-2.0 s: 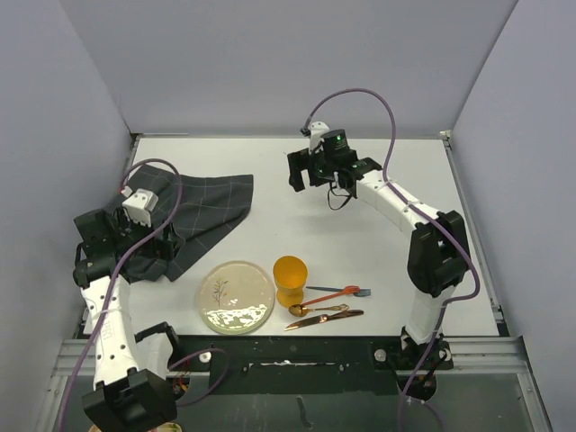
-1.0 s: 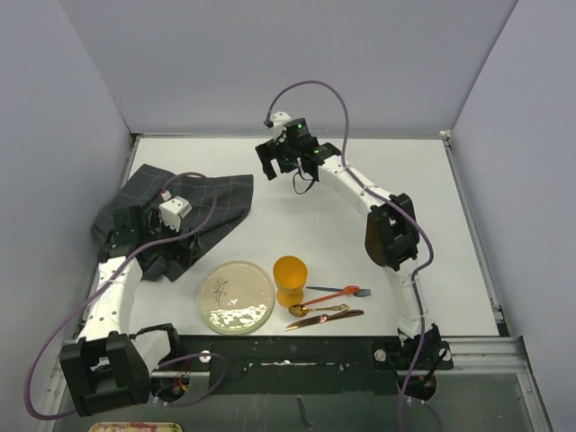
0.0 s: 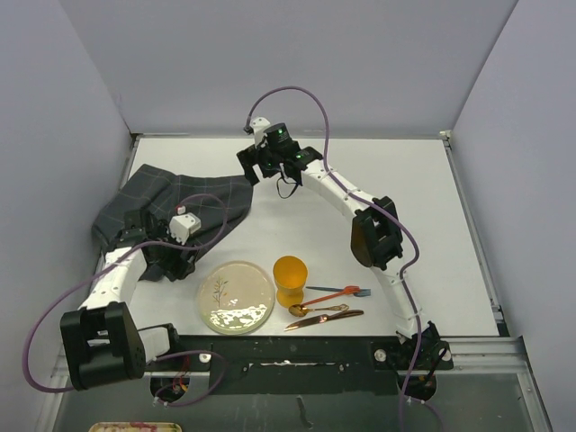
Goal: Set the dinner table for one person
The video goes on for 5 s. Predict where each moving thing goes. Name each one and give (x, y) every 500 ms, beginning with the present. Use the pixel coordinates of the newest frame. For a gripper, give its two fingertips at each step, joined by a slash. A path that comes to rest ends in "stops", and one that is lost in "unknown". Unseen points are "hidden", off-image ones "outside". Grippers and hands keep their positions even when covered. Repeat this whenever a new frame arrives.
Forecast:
dark checked cloth placemat: (171, 214) (171, 214) (171, 214) (171, 214) (170, 214) (170, 214) (178, 215) (192, 210) (208, 203) (213, 202) (218, 203)
robot's left gripper: (175, 253)/(194, 268) (172, 260)/(189, 274) (176, 263)/(188, 273) (179, 262)/(187, 270) (185, 260)/(186, 260) (202, 230)/(202, 231) (241, 222)/(242, 223) (266, 208)/(266, 209) (288, 189)/(288, 190) (298, 186)/(303, 193) (276, 173)/(292, 190)
robot's right gripper: (246, 177)/(270, 161) (246, 178)/(269, 163) (244, 179)/(267, 164) (245, 185)/(267, 171) (246, 186)/(269, 172) (260, 183)/(283, 170) (300, 166)/(326, 157) (321, 165)/(349, 160) (327, 161)/(355, 159) (345, 158)/(374, 157) (344, 163)/(372, 164)

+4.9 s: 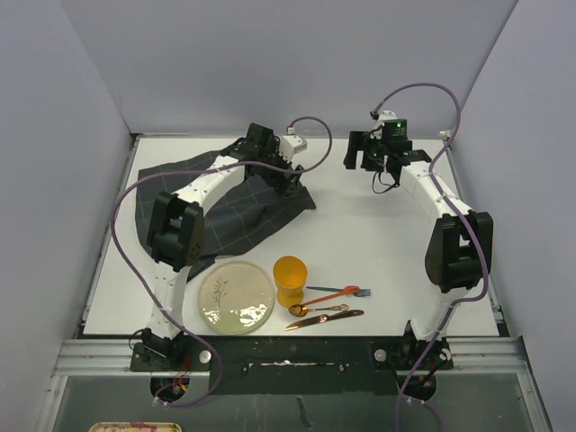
dark checked cloth placemat: (218, 203) (219, 203) (219, 203) (218, 203) (218, 203) (217, 202) (219, 197) (224, 191) (229, 187) (232, 186) (235, 185)
robot's left gripper: (281, 175)/(296, 192) (188, 157)/(213, 171) (170, 206)/(197, 220) (173, 217)/(199, 230) (174, 223)/(200, 237) (176, 226)/(201, 240) (187, 232)/(208, 251) (204, 250)/(221, 272) (199, 249)/(217, 273) (203, 250)/(219, 272) (206, 250)/(213, 259)
robot's right gripper: (345, 162)/(373, 163) (322, 184)/(344, 182) (299, 201)/(317, 195) (301, 203)/(316, 198) (299, 213)/(308, 210) (294, 190)/(296, 189) (293, 162)/(295, 161) (303, 145)/(305, 144) (313, 142)/(315, 141) (319, 140)/(321, 139) (321, 139)/(323, 139)

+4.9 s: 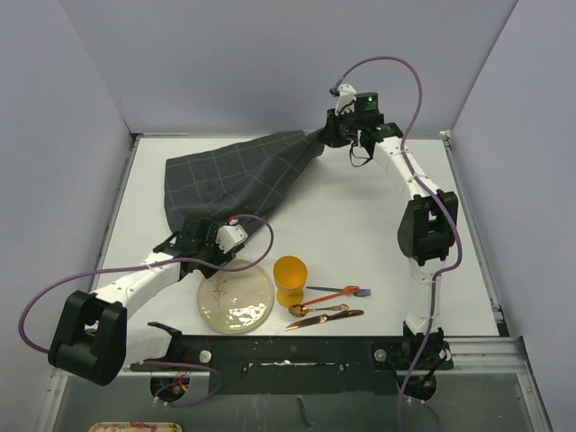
dark checked cloth placemat: (234, 185) (237, 184) (240, 180) (267, 172) (290, 167) stops
robot's left gripper: (205, 249)/(215, 264) (209, 252)/(209, 253) (202, 239)/(203, 240) (215, 190)/(216, 191) (231, 181)/(232, 183) (231, 162)/(242, 182) (228, 146)/(249, 170) (240, 182)/(261, 193) (263, 192)/(276, 193) (256, 202)/(264, 201) (256, 206)/(263, 205)
robot's right gripper: (321, 139)/(323, 139) (324, 138)/(326, 138) (330, 141)/(331, 141) (356, 140)/(358, 140) (378, 137)/(380, 137) (379, 139)/(381, 139) (378, 141)/(380, 141) (380, 137)/(382, 137) (377, 143)/(379, 143) stops

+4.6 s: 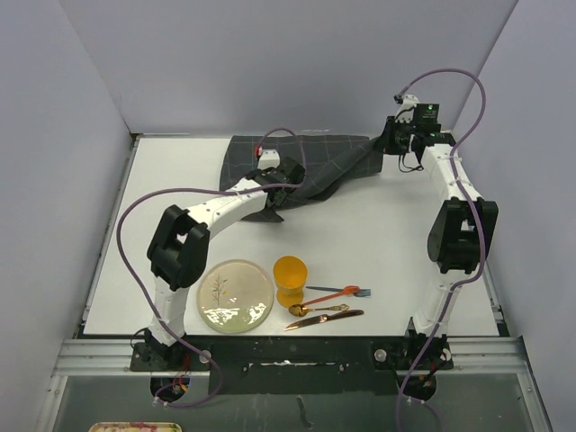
dark checked cloth placemat: (292, 168) (292, 168) (292, 168) (292, 168) (292, 168) (292, 168) (292, 168) (293, 168) (297, 166) (301, 163) (301, 147)
robot's left gripper: (256, 203)/(264, 203) (256, 205)/(264, 205) (265, 200)/(272, 199) (263, 199)/(271, 199) (259, 199)/(266, 199) (258, 202)/(263, 202) (258, 205)/(259, 205) (255, 201)/(256, 201) (222, 166)/(223, 166) (212, 156)/(212, 156) (203, 114)/(204, 114)
robot's right gripper: (375, 147)/(376, 147) (374, 145)/(376, 145) (373, 148)/(375, 148) (373, 149)/(375, 149) (373, 147)/(374, 147) (372, 148)/(373, 148) (371, 146)/(373, 146) (371, 145)/(373, 145) (378, 143)/(380, 143) (383, 142)/(385, 142) (390, 130)/(392, 130)

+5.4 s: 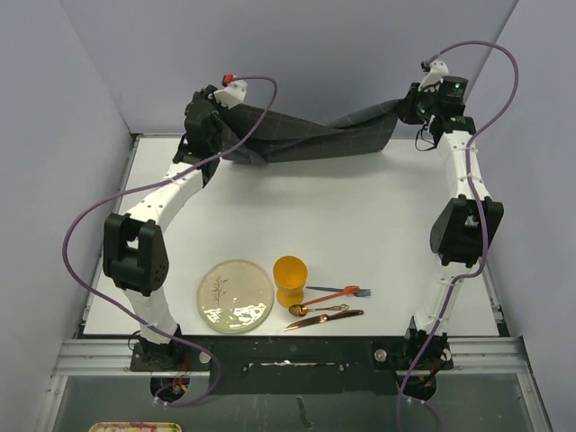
dark checked cloth placemat: (301, 135) (311, 146) (321, 157) (328, 163) (333, 165) (334, 166) (335, 166) (335, 166) (336, 166) (341, 164) (353, 158)
robot's left gripper: (196, 92)/(197, 93) (181, 59)/(183, 60) (159, 50)/(162, 51) (210, 125)/(213, 128) (242, 181)/(245, 186) (258, 207)/(263, 215) (259, 214)/(264, 223) (261, 213)/(266, 222) (264, 213)/(265, 214) (259, 183)/(259, 184) (242, 161)/(242, 161)
robot's right gripper: (396, 110)/(398, 110) (407, 97)/(409, 96) (412, 99)/(415, 99) (419, 104)/(421, 104) (426, 113)/(428, 113) (421, 122)/(424, 122) (423, 122)/(426, 122) (426, 123)/(428, 123) (426, 124)/(428, 124) (423, 130)/(425, 130) (440, 123)/(442, 123)

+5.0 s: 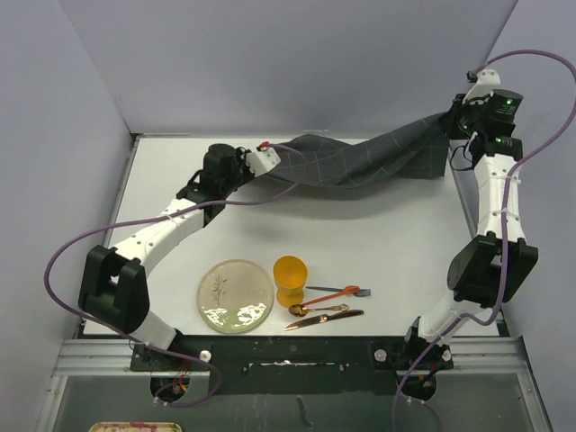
dark checked cloth placemat: (354, 158) (340, 169) (329, 165) (318, 156) (309, 144) (301, 134) (297, 132) (289, 125) (283, 118) (283, 112) (297, 141)
robot's left gripper: (240, 162)/(241, 162) (215, 142)/(216, 143) (179, 113)/(180, 114) (188, 90)/(189, 91) (180, 63)/(181, 64) (172, 55)/(173, 56) (186, 106)/(187, 107) (161, 36)/(162, 36) (164, 33)/(165, 33) (162, 40)/(164, 40) (184, 108)/(185, 109)
robot's right gripper: (442, 121)/(444, 121) (457, 127)/(460, 127) (471, 132)/(474, 132) (451, 125)/(453, 125) (415, 111)/(417, 110) (416, 100)/(419, 100) (410, 128)/(412, 128) (404, 95)/(406, 95) (410, 84)/(412, 84) (403, 83)/(406, 83) (409, 118)/(411, 117)

